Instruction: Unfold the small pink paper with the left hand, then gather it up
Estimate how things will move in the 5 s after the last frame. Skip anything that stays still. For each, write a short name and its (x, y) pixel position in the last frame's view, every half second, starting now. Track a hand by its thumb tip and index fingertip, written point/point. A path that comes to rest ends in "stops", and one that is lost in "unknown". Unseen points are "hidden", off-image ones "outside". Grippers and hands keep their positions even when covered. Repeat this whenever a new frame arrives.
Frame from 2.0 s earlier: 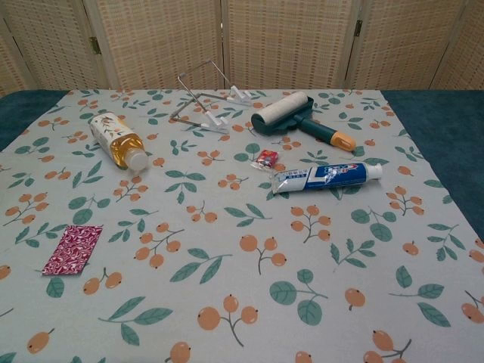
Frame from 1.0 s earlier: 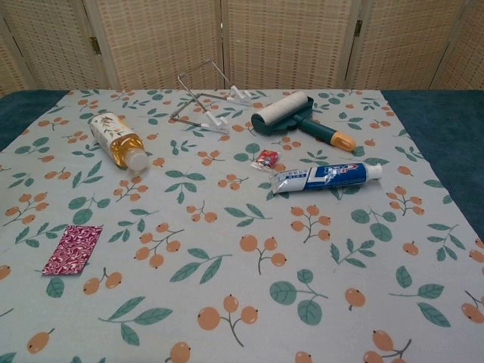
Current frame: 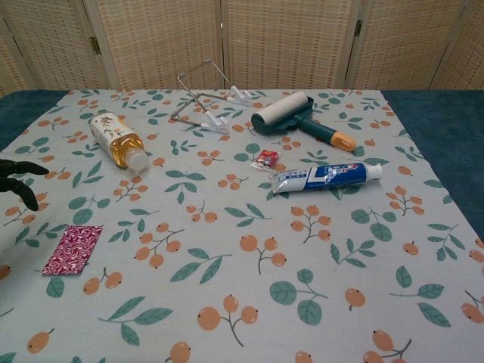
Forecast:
pink patterned paper: (73, 250) (73, 250) (73, 250) (73, 250) (49, 248) (29, 247) (29, 247) (18, 246) (4, 239) (3, 235) (3, 235)
pink patterned paper: hidden hidden hidden hidden (67, 249) (64, 249) (64, 249) (42, 247) (23, 250) (19, 250) (19, 250)
left robot hand: (0, 212)/(36, 209) (0, 224)/(50, 225) (14, 232)/(66, 239) (35, 240)/(82, 247) (10, 235)/(55, 244) (0, 234)/(4, 239) (10, 237)/(57, 244) (11, 244)/(58, 253) (0, 248)/(27, 253) (0, 247)/(17, 250) outside

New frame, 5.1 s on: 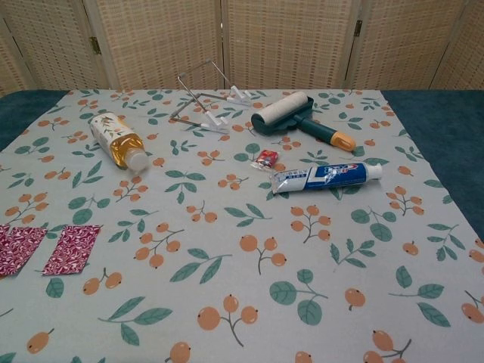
pink patterned paper: (72, 250) (72, 250) (72, 250) (72, 250) (72, 250) (72, 250) (72, 250) (71, 250) (64, 247) (32, 227) (5, 215)
left robot hand: outside (0, 253)/(0, 250) outside (0, 272)/(22, 219) (36, 274)/(74, 215) (54, 278)/(92, 216) (52, 280)/(92, 220) (49, 279)/(87, 224) (38, 274)/(80, 221) (14, 255)/(44, 202) (0, 246)/(14, 194)

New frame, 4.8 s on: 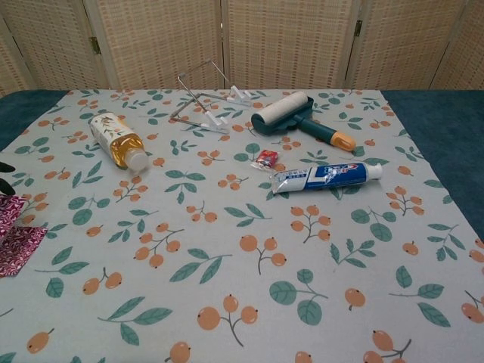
pink patterned paper: (19, 250) (19, 250) (19, 250) (19, 250) (19, 250) (19, 250) (19, 250) (18, 252) (10, 235) hidden hidden
left robot hand: (0, 246)/(14, 194) outside outside outside (0, 278)/(39, 215) (0, 281)/(41, 221) (0, 282)/(44, 225) (0, 281)/(42, 228) (0, 262)/(24, 214) outside outside

